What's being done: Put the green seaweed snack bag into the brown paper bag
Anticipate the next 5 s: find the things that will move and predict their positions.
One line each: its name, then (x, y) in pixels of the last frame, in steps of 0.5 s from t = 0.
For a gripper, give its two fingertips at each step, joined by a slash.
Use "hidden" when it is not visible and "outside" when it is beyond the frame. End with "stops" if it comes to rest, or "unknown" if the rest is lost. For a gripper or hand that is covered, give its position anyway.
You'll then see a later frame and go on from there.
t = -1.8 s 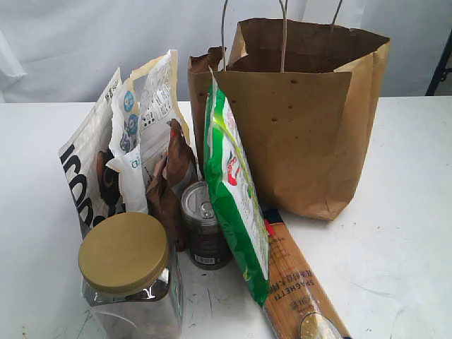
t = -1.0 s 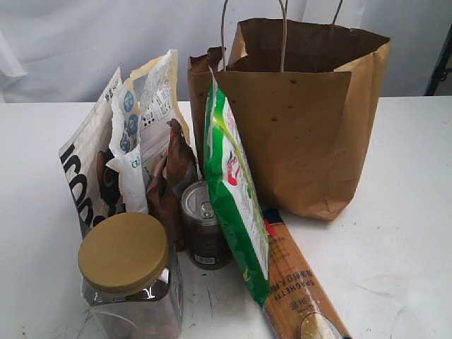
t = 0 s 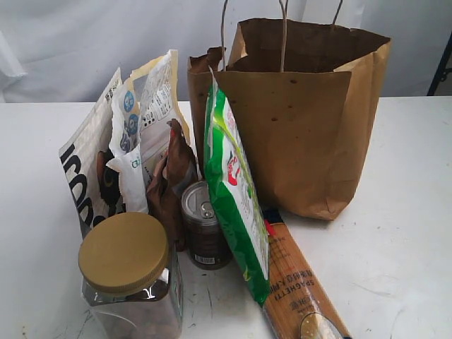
robot's right gripper: outside outside (425, 189)/(425, 189) (412, 216)/(412, 216) (399, 215)/(399, 215) (322, 207)/(324, 205) (226, 244)/(282, 200) (177, 217)/(235, 188) (188, 227)/(240, 202) (211, 79)/(270, 88) (170, 76)/(233, 88)

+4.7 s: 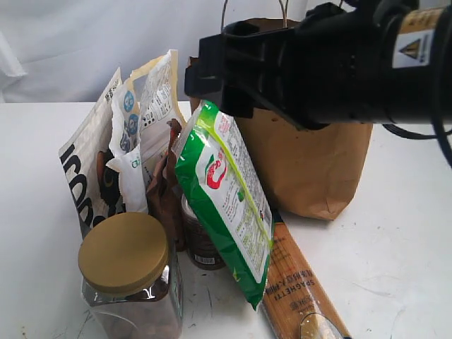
green seaweed snack bag: (226, 191) (226, 191) (226, 191) (226, 191) (226, 191) (226, 191) (235, 195) (244, 198) (254, 201) (323, 189) (384, 145)
robot's right gripper: (191, 82)/(251, 93) (169, 90)/(231, 101) (164, 94)/(224, 104) (170, 106)/(229, 111) (186, 126)/(243, 127) (187, 116)/(244, 118) (185, 142)/(239, 144) (198, 145)/(227, 146) (238, 137)/(240, 136) (309, 144)/(310, 143) (416, 91)/(418, 91)

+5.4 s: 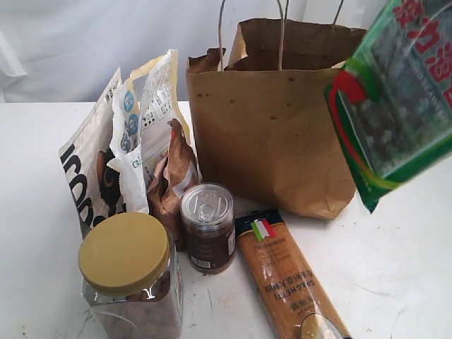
green seaweed snack bag: (410, 81) (384, 31) (334, 6) (314, 7) (333, 16) (317, 67) (287, 103) (271, 114) stops
robot's right gripper: outside outside outside outside outside (327, 11)/(327, 11) (301, 52)/(319, 42) (300, 35)/(339, 17) outside (369, 86)/(369, 86) (407, 90)/(407, 90)

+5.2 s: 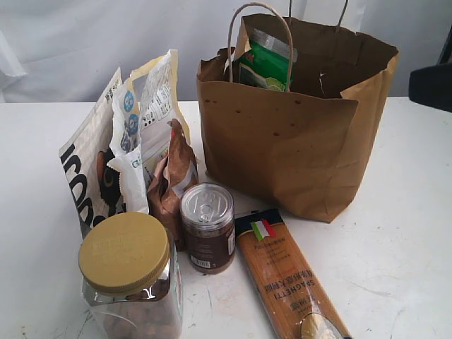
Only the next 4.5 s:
robot's right gripper: (418, 85)/(418, 85) outside outside outside outside outside stops

